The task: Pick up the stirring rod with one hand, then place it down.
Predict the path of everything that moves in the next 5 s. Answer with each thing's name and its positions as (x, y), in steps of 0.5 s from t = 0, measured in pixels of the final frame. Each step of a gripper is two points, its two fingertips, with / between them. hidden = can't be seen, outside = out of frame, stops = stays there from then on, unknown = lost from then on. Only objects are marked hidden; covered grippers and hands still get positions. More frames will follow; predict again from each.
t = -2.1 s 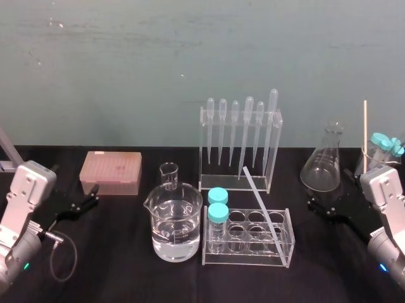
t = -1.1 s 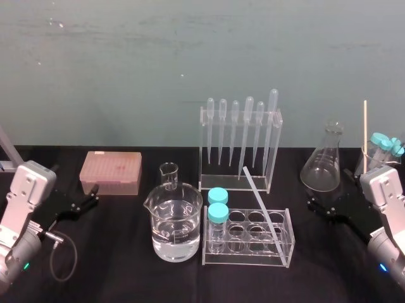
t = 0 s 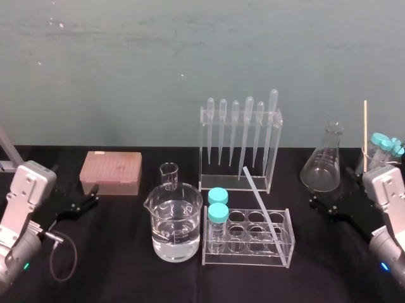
translucent white stirring rod: (266, 216) (266, 216) (266, 216) (266, 216) (266, 216) (266, 216) (266, 216) (267, 215) (270, 194) (276, 163) (282, 152)
robot's right gripper: (309, 187)/(344, 170) (304, 164)/(341, 146) (259, 164)/(291, 135) (236, 182)/(259, 163) (234, 191)/(256, 175) (234, 191)/(256, 175) (237, 187)/(251, 177) (244, 184)/(248, 182) (248, 177)/(250, 176) (265, 123)/(267, 121) (273, 122)/(276, 120)

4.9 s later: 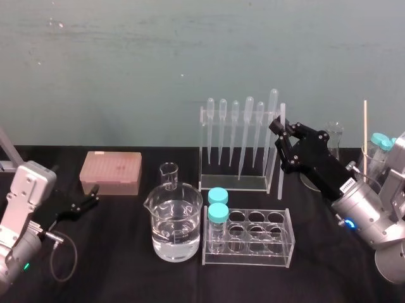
translucent white stirring rod: (282, 151) (282, 155) (282, 155) (282, 155) (282, 155) (282, 155) (282, 155) (282, 155) (282, 154) (281, 156) (279, 168)
robot's right gripper: (273, 119)/(276, 117) (273, 124)/(276, 122) (273, 123)/(276, 121) (273, 123)/(276, 121) (273, 123)/(276, 121) (273, 123)/(276, 121) (273, 123)/(276, 121) (273, 123)/(276, 121) (273, 123)/(276, 121) (274, 121)/(276, 119) (269, 136)/(272, 133)

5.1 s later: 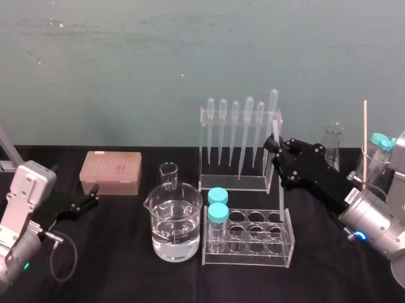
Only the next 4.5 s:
translucent white stirring rod: (279, 170) (275, 181) (271, 191) (268, 208) (268, 213) (266, 215) stops
robot's right gripper: (266, 139)/(269, 137) (261, 149)/(263, 147) (255, 159)/(257, 157) (249, 179)/(251, 177) (248, 182)/(250, 180) (243, 184)/(252, 175) (238, 187)/(256, 168) (278, 126)/(311, 110) (307, 164)/(339, 160) (304, 166)/(336, 161)

